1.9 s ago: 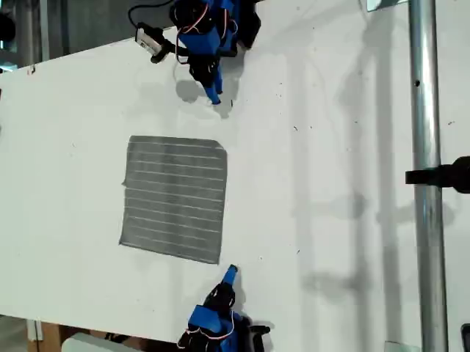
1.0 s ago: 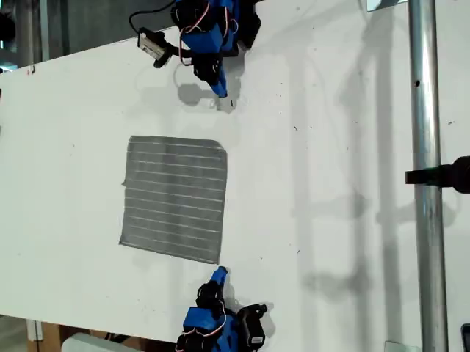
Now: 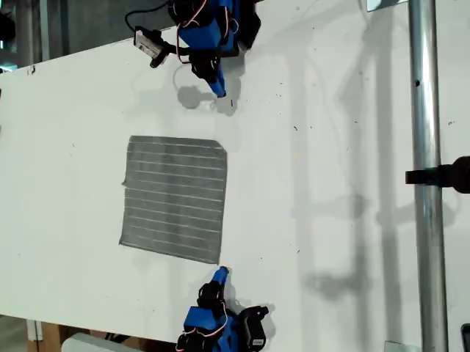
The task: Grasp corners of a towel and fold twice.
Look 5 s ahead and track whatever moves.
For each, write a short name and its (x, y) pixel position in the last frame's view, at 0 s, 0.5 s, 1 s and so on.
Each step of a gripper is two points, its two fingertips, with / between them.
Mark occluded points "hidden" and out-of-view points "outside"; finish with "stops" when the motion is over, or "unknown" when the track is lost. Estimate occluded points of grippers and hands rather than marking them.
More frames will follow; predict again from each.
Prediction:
gray striped towel: (174, 198) (174, 198) (174, 198) (174, 198) (174, 198) (174, 198) (173, 198) (173, 198) (173, 196) (179, 196) (213, 197)
robot's left gripper: (225, 270)/(225, 269) (225, 270)/(225, 269) (220, 274)/(220, 274) (200, 281)/(200, 280) (200, 276)/(200, 272) (201, 276)/(202, 273) (202, 277)/(202, 274) (201, 260)/(203, 248) (207, 255)/(210, 240) (211, 250)/(211, 249) (239, 250)/(240, 248)
robot's right gripper: (220, 94)/(220, 94) (194, 125)/(194, 125) (188, 144)/(188, 144) (190, 144)/(188, 142) (199, 141)/(187, 126) (205, 144)/(194, 131) (208, 148)/(207, 147) (210, 150)/(210, 150) (210, 150)/(210, 149) (210, 149)/(209, 148) (246, 145)/(246, 145)

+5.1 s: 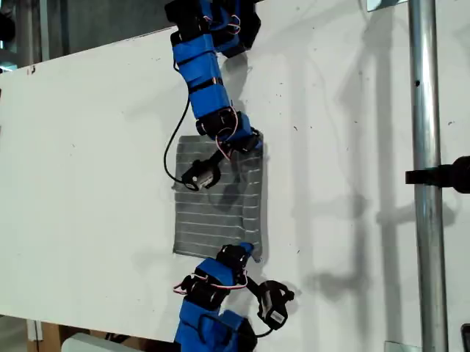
gray striped towel: (218, 197) (215, 198) (191, 198) (191, 197) (195, 198) (196, 199) (198, 199) (199, 198) (205, 173) (211, 149) (215, 134)
robot's left gripper: (245, 252)/(246, 251) (223, 245)/(223, 244) (162, 243)/(162, 242) (195, 242)/(195, 241) (198, 250)/(198, 245) (194, 275)/(194, 266) (218, 271)/(218, 268) (229, 267)/(229, 264) stops
robot's right gripper: (253, 143)/(253, 143) (227, 152)/(227, 152) (165, 151)/(165, 151) (198, 146)/(198, 145) (200, 145)/(197, 140) (183, 115)/(178, 99) (189, 87)/(195, 69) (189, 111)/(192, 90) (191, 151)/(195, 133) (198, 135)/(198, 135) (202, 91)/(202, 90)

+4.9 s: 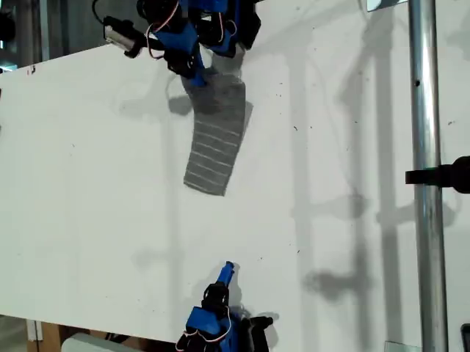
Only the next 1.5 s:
gray striped towel: (215, 131) (216, 144) (217, 153) (217, 153)
robot's right gripper: (200, 86)/(200, 85) (199, 151)/(199, 150) (167, 169)/(168, 156) (192, 108)/(192, 107)

